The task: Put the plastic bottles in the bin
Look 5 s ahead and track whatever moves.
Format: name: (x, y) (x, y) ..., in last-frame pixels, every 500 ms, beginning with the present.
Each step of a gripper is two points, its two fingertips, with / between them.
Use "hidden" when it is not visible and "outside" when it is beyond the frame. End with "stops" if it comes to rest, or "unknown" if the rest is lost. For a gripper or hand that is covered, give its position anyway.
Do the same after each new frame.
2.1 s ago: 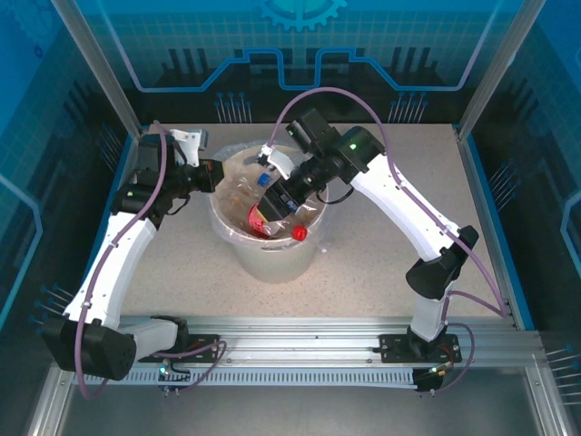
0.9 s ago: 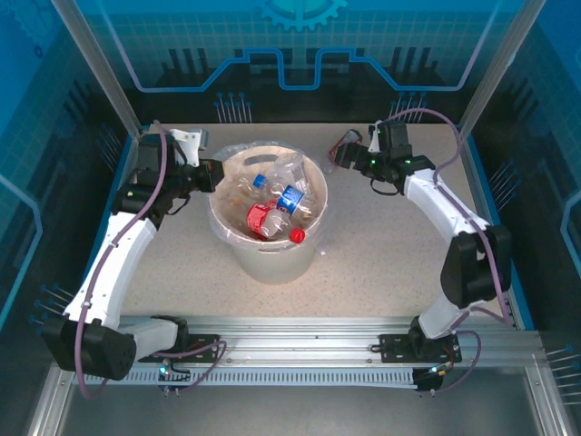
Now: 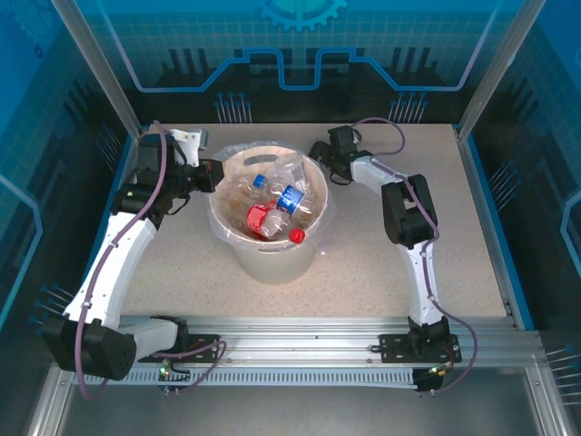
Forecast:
plastic bottle with red and green label: (340, 152) (343, 152) (347, 154) (355, 157) (360, 152) (342, 140) (322, 149) (315, 163) (306, 170) (306, 175) (307, 176)
white bin with plastic liner: (270, 212) (270, 212) (270, 212) (270, 212) (270, 212) (274, 211) (282, 215) (289, 224) (293, 227) stops
plastic bottle with red cap and label: (268, 221) (268, 221) (268, 221) (268, 221) (268, 221) (271, 220) (276, 224) (278, 234) (279, 238) stops
plastic bottle with blue cap and label: (288, 198) (288, 198) (288, 198) (288, 198) (288, 198) (293, 198) (302, 205) (310, 220) (314, 226) stops
clear plastic bottle with white label: (293, 177) (293, 177) (293, 177) (293, 177) (293, 177) (300, 178) (313, 186) (325, 202) (331, 209) (334, 212) (335, 212)
robot's left gripper: (222, 167)/(223, 167) (222, 167)/(222, 167) (221, 167)/(222, 167) (221, 167)/(222, 167) (221, 167)/(222, 167) (226, 165)/(226, 166) (242, 164)/(242, 164) (258, 170)/(258, 170) (268, 169)/(268, 169) stops
robot's right gripper: (316, 154)/(340, 167) (326, 163)/(344, 171) (342, 172)/(356, 177) (353, 186)/(368, 188) (359, 185)/(376, 185) (358, 172)/(374, 162) (347, 174)/(353, 157) (354, 174)/(355, 155) (342, 172)/(339, 151) (339, 177)/(330, 143) (334, 178)/(327, 149)

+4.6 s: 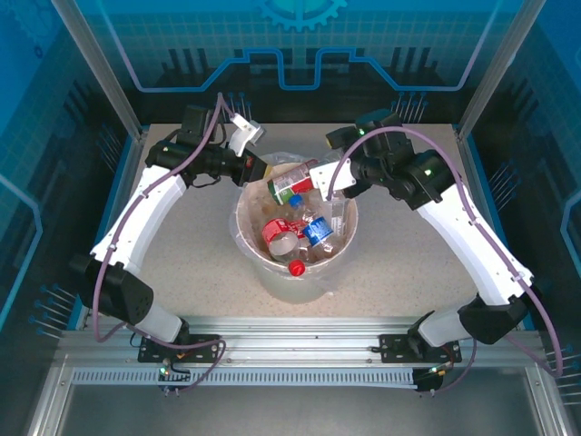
plastic bottle with red and green label: (306, 176) (308, 176) (309, 176) (309, 176) (299, 179) (285, 183) (282, 186) stops
robot's left gripper: (270, 169)/(270, 169) (272, 167)/(272, 167) (273, 164)/(273, 164) (273, 163)/(274, 163) (274, 162)/(274, 162) (274, 161)/(275, 161) (269, 155)/(274, 158) (244, 135)/(262, 141) (203, 158)/(223, 157) (192, 174)/(218, 170) (167, 206)/(199, 196)
robot's right gripper: (340, 177)/(331, 144) (334, 176)/(328, 145) (361, 123)/(378, 109) (360, 133)/(369, 133) (348, 146)/(356, 147) (321, 163)/(329, 162) (323, 150)/(337, 146) (272, 180)/(284, 169) (266, 183)/(278, 172) (287, 152)/(303, 141) (383, 185)/(415, 183)

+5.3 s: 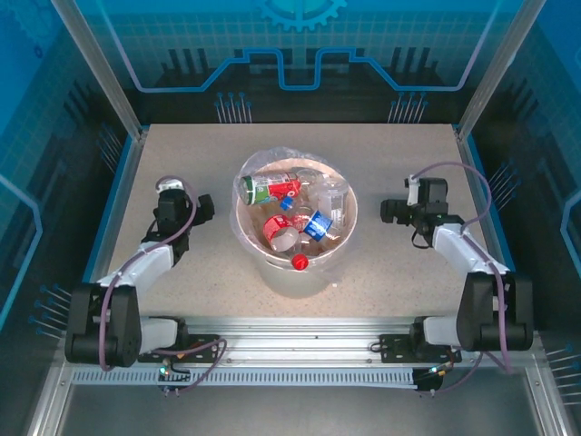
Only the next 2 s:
robot's left gripper: (172, 207)/(203, 199) (179, 204)/(209, 199) (184, 203)/(214, 200) stops
robot's right gripper: (388, 207)/(419, 208) (392, 203)/(424, 203) (384, 202)/(416, 198) (378, 207)/(409, 204) (378, 203)/(409, 200)

